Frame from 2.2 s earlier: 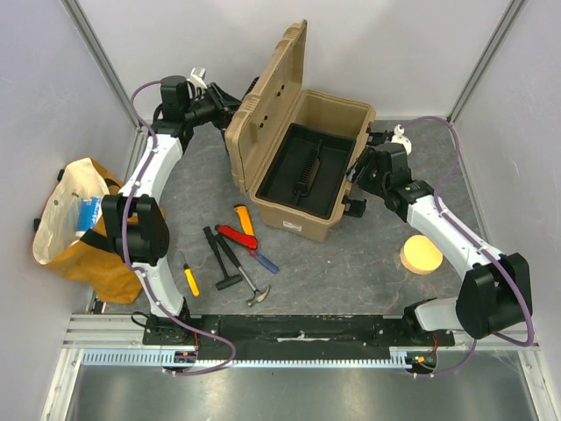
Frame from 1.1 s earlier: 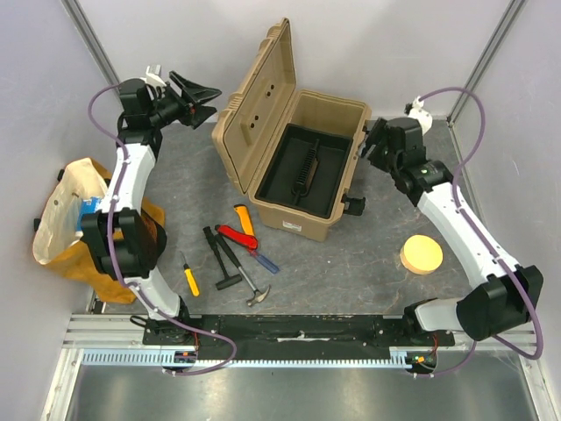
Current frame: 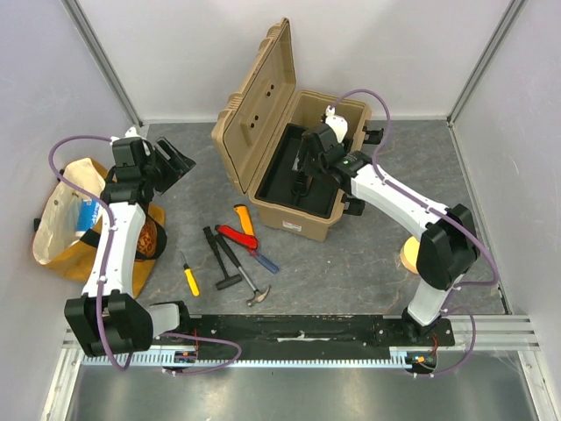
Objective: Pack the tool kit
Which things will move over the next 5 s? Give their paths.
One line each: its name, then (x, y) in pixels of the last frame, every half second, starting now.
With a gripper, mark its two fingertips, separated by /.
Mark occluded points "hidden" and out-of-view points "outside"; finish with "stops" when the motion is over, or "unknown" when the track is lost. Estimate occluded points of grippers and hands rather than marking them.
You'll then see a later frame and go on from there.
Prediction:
black tool tray: (304, 171) (305, 170) (310, 155) (389, 124) (433, 150) (422, 177) (414, 182) stops
robot's left gripper: (176, 177)/(192, 163) (172, 177)/(188, 162) (170, 177)/(186, 162) (171, 177)/(187, 162) (175, 176)/(192, 161) (178, 176)/(194, 161) (179, 175)/(195, 160) (185, 203)/(200, 189) (193, 225)/(207, 213) (218, 254)/(227, 250) (214, 263)/(220, 259)
robot's right gripper: (299, 163)/(318, 168) (302, 165)/(310, 168) (308, 150)/(316, 153) (359, 114)/(367, 118) (447, 137)/(453, 143) (415, 174)/(420, 179) (411, 172)/(423, 185) (408, 122)/(427, 135) (284, 186)/(301, 174) (278, 191)/(297, 182) (289, 190)/(310, 183)

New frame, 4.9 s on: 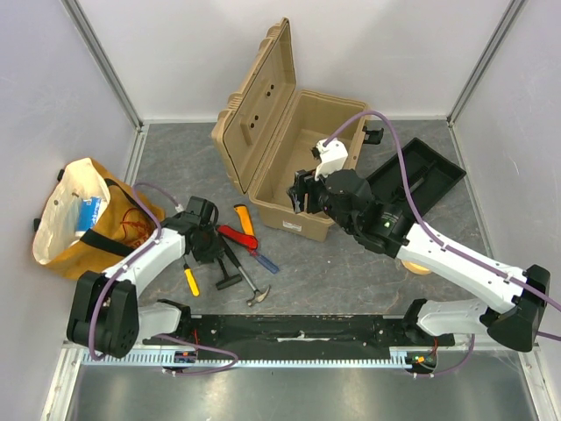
black mallet: (220, 261) (214, 246) (198, 187) (223, 146) (303, 134) (314, 156) (305, 159) stops
robot's left gripper: (213, 259)/(221, 256) (219, 260)/(219, 260) (193, 186)/(193, 186) (224, 146)/(224, 146) (316, 138)/(316, 138) (324, 156)/(324, 156) (310, 156)/(310, 156) (299, 155)/(311, 159) (304, 118)/(316, 122) (253, 120)/(269, 126) (197, 126)/(218, 130)
robot's right gripper: (288, 189)/(309, 182) (292, 188)/(314, 182) (290, 185)/(313, 178) (321, 162)/(350, 163) (371, 158)/(398, 169) (382, 164)/(408, 177) (375, 165)/(401, 176) (371, 163)/(396, 173) (360, 162)/(386, 169) (263, 191)/(284, 177) (236, 266)/(248, 246)

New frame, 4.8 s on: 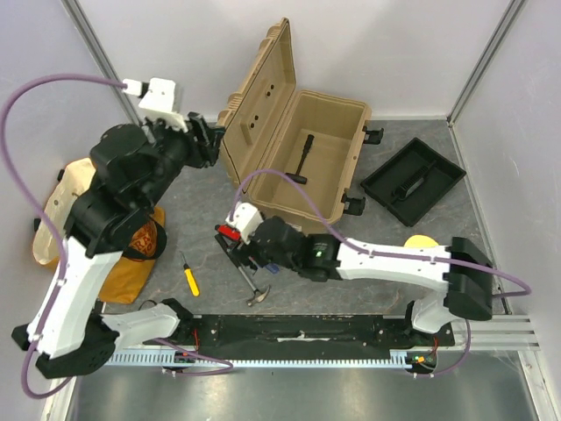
claw hammer: (242, 270) (242, 270) (243, 267) (243, 259) (248, 240) (283, 202) (318, 145) (316, 169) (318, 179) stops
robot's left gripper: (203, 123)/(224, 126) (207, 132)/(228, 135) (208, 132)/(229, 136) (206, 132)/(228, 135) (202, 131)/(224, 133) (190, 127)/(212, 127) (205, 122)/(228, 123) (222, 124)/(244, 125) (222, 121)/(244, 122) (218, 121)/(242, 121) (219, 126)/(244, 127)
robot's right gripper: (238, 253)/(253, 232) (238, 276)/(249, 258) (239, 261)/(243, 257) (242, 258)/(242, 258) (245, 235)/(245, 235) (280, 199)/(280, 199) (321, 141)/(321, 141) (316, 154)/(316, 154) (317, 169)/(322, 170) (316, 148)/(331, 150) (411, 123)/(432, 137)

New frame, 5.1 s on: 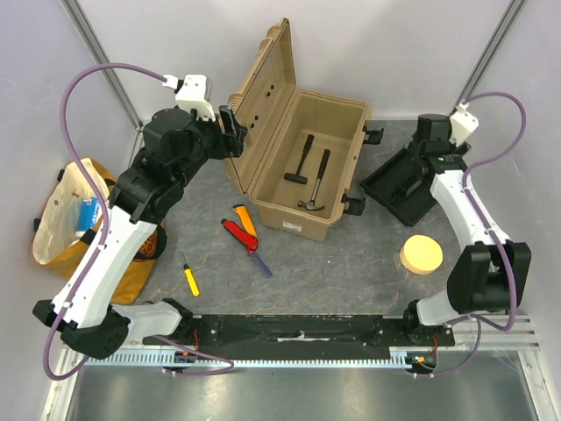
black tool tray: (414, 182) (414, 182) (414, 182) (422, 176) (451, 141) (408, 112) (309, 144) (305, 149) (304, 166) stops
robot's right gripper: (420, 144)/(441, 160) (412, 174)/(429, 190) (409, 181)/(421, 192) (413, 183)/(419, 188) (442, 147)/(449, 152) (394, 108)/(403, 112) (303, 145)/(312, 148) (302, 149)/(309, 152) (302, 168)/(310, 171) stops

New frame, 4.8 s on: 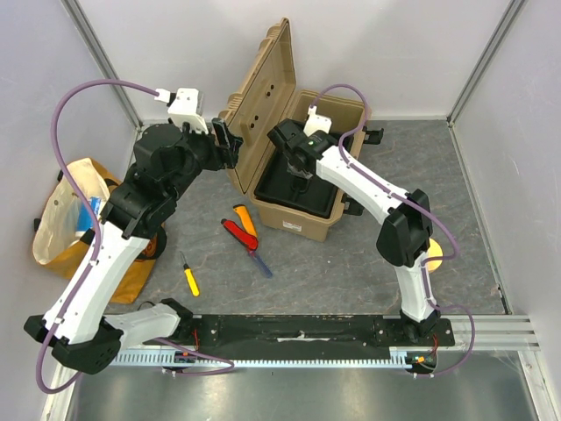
robot's left gripper: (216, 135)/(240, 137) (216, 135)/(240, 137) (216, 134)/(240, 136) (216, 135)/(241, 137) (216, 136)/(240, 138) (216, 136)/(241, 138) (216, 136)/(241, 138) (216, 136)/(241, 138) (213, 136)/(238, 138) (202, 138)/(229, 138) (193, 133)/(221, 133)
robot's right gripper: (302, 169)/(310, 171) (303, 170)/(311, 172) (303, 170)/(311, 172) (300, 171)/(308, 174) (300, 160)/(308, 163) (303, 170)/(311, 173) (301, 172)/(309, 175) (300, 172)/(309, 176) (297, 154)/(321, 163) (254, 197)/(275, 184) (229, 255)/(243, 233)

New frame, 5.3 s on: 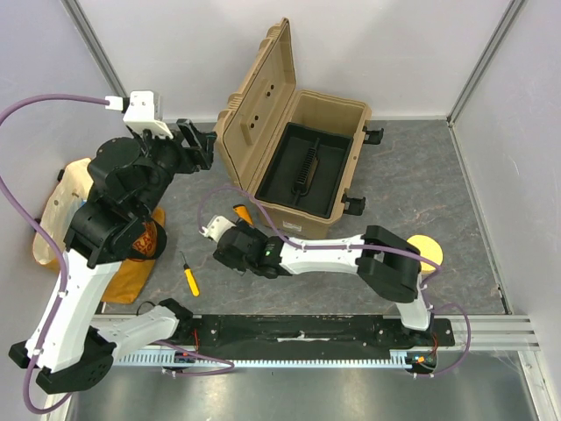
red utility knife: hidden hidden (233, 237) (228, 226) (244, 210) (277, 177) (289, 152) (286, 161) (283, 170) stops
robot's left gripper: (184, 131)/(213, 131) (183, 134)/(212, 133) (183, 135)/(212, 134) (182, 135)/(211, 134) (183, 130)/(212, 129) (188, 127)/(216, 126) (187, 127)/(216, 126) (188, 133)/(216, 132) (185, 141)/(214, 140) (214, 198)/(238, 201) (230, 251)/(248, 246)
robot's right gripper: (238, 257)/(252, 236) (245, 246)/(260, 229) (242, 248)/(250, 238) (238, 239)/(246, 229) (255, 228)/(265, 216) (298, 196)/(311, 188) (284, 161)/(298, 163) (278, 176)/(291, 178) (273, 173)/(293, 177) (297, 150)/(320, 156) (325, 154)/(349, 159)

